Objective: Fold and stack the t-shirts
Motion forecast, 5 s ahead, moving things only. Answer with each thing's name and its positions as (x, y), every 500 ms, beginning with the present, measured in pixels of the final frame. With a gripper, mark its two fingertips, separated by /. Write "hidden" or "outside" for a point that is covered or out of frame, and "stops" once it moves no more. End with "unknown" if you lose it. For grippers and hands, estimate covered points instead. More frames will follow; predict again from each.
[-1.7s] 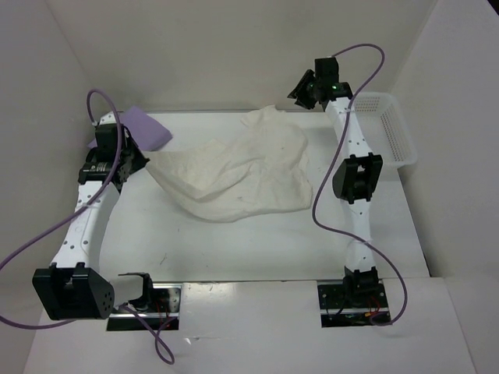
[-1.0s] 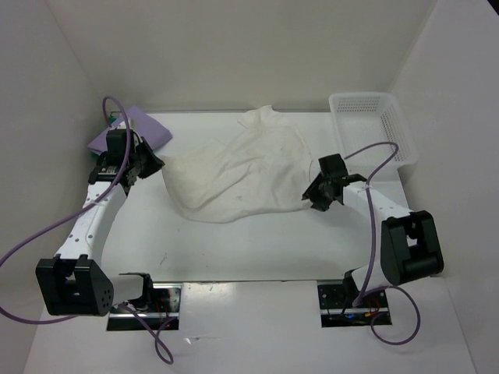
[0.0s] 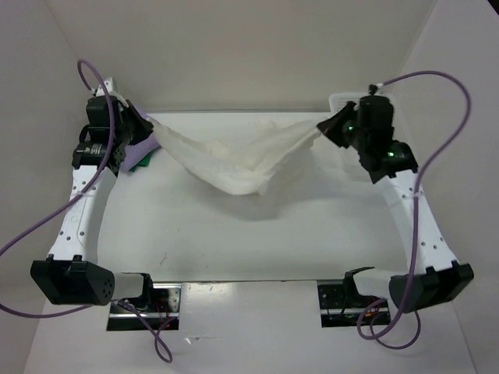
white t-shirt: (243, 159) (247, 168) (249, 172) (249, 173) (249, 173) (244, 165) (254, 134) (250, 105) (227, 86) (222, 91) (237, 125)
robot's left gripper: (151, 124)/(151, 124) (151, 140)/(151, 140) (157, 161)/(157, 161) (167, 169)/(167, 169) (168, 171)/(168, 171) (168, 170)/(168, 170) (131, 78)/(131, 78) (96, 43)/(96, 43) (137, 83)/(137, 83) (102, 40)/(102, 40) (148, 171)/(148, 171)
robot's right gripper: (318, 127)/(318, 127) (306, 162)/(306, 162) (308, 165)/(310, 167) (304, 203)/(309, 208) (299, 202)/(303, 207) (298, 201)/(298, 201) (354, 71)/(354, 71) (355, 22)/(355, 22) (288, 63)/(288, 63) (356, 9)/(356, 9) (323, 194)/(323, 194)

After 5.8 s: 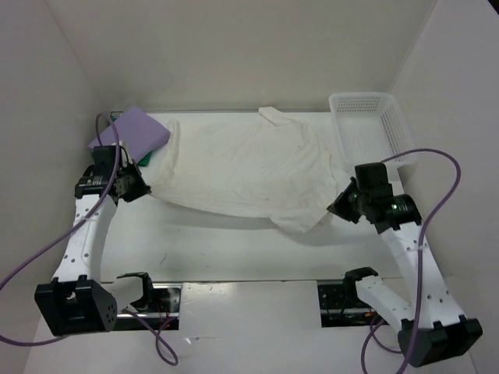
white t-shirt: (246, 168) (246, 161) (246, 156) (246, 156) (246, 156) (246, 156) (246, 156) (246, 167) (246, 185) stops
robot's left gripper: (149, 190)/(149, 190) (156, 169)/(156, 169) (160, 162)/(160, 162) (145, 163)/(162, 154) (155, 190)/(162, 185) (155, 196)/(162, 187) (160, 190)/(160, 190) (151, 197)/(151, 197) (141, 220)/(153, 206) (168, 183)/(168, 183) (194, 202)/(194, 202)
robot's right gripper: (329, 208)/(329, 208) (318, 160)/(318, 160) (313, 131)/(313, 131) (307, 124)/(313, 128) (325, 164)/(325, 164) (333, 188)/(338, 195) (333, 191)/(333, 191) (345, 192)/(345, 192) (346, 209)/(348, 212) (320, 181)/(320, 181) (298, 198)/(301, 201)

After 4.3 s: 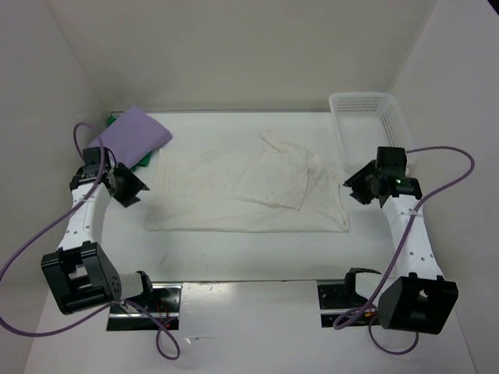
robot's left gripper: (141, 198)/(149, 190) (192, 193)/(192, 193) (194, 204)/(194, 204) (192, 206)/(193, 205) (192, 206)/(192, 206) (186, 204)/(187, 203) (187, 202)/(187, 202) (187, 202)/(187, 202) (187, 203)/(187, 203) (184, 199)/(185, 198) (165, 169)/(172, 164)
robot's right gripper: (345, 185)/(350, 193) (296, 195)/(299, 197) (298, 203)/(302, 206) (297, 203)/(298, 204) (288, 189)/(288, 189) (285, 175)/(285, 175) (292, 203)/(296, 206) (289, 204)/(291, 206) (286, 197)/(286, 197) (268, 174)/(270, 176) (271, 121)/(271, 121)

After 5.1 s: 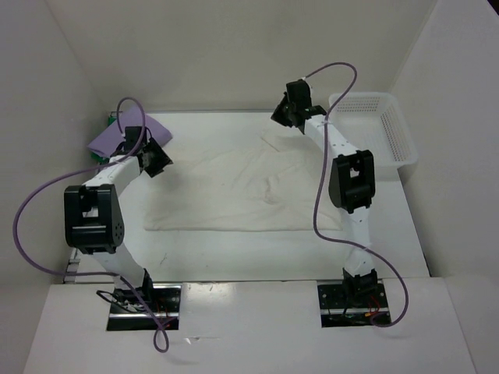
robot's left gripper: (163, 169)/(171, 162) (157, 153)/(168, 146) (157, 158)/(168, 150) (156, 157)/(168, 150) (154, 156)/(166, 149) (167, 159)/(170, 157) (206, 211)/(209, 210) (203, 223)/(206, 220) (191, 239)/(197, 233) (182, 165)/(182, 165) (153, 156)/(165, 147)
robot's right gripper: (272, 118)/(272, 118) (273, 125)/(279, 128) (265, 129)/(271, 131) (270, 122)/(270, 122) (296, 117)/(301, 121) (297, 133)/(297, 133) (275, 184)/(275, 184) (264, 211)/(264, 211) (270, 233)/(271, 234) (264, 136)/(264, 136) (264, 125)/(271, 128)

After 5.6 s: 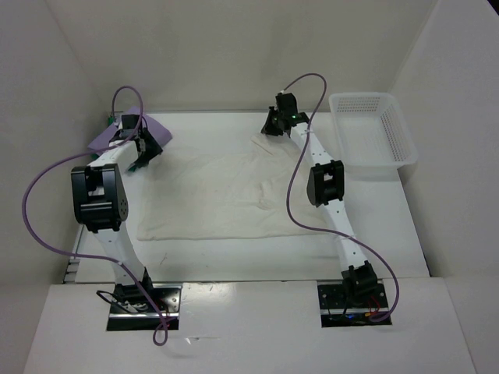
white t-shirt: (239, 193) (240, 193) (241, 191) (246, 189) (249, 186) (249, 186) (249, 187) (248, 192) (247, 196) (248, 200) (249, 203)
robot's left gripper: (147, 162)/(158, 154) (140, 161)/(151, 153) (142, 157)/(150, 151) (148, 162)/(157, 155) (161, 149)/(171, 143) (167, 143)/(176, 139) (170, 144)/(170, 144) (161, 141)/(161, 141) (152, 154)/(152, 154) (154, 166)/(154, 166) (141, 173)/(151, 163)
robot's right gripper: (261, 132)/(262, 132) (270, 121)/(270, 121) (292, 124)/(292, 124) (310, 122)/(310, 122) (312, 121)/(312, 121) (310, 121)/(310, 121) (309, 128)/(309, 128) (316, 146)/(316, 146) (328, 171)/(328, 171) (330, 191)/(330, 191) (328, 198)/(330, 201)

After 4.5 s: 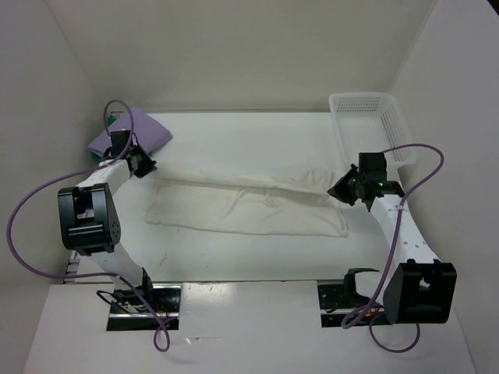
robot's left gripper: (155, 167)/(155, 167) (141, 171)/(151, 162) (170, 171)/(180, 165) (175, 177)/(183, 173) (173, 191)/(181, 187) (170, 181)/(179, 176) (175, 179)/(184, 175) (177, 179)/(184, 176) (176, 182)/(184, 179) (175, 183)/(184, 180) (172, 181)/(181, 178)
robot's right gripper: (330, 192)/(330, 192) (329, 199)/(330, 200) (298, 187)/(300, 188) (292, 181)/(297, 183) (288, 183)/(293, 185) (283, 191)/(283, 191) (281, 207)/(285, 208) (291, 184)/(298, 187) (286, 183)/(293, 186) (286, 189)/(286, 189) (277, 206)/(277, 207)

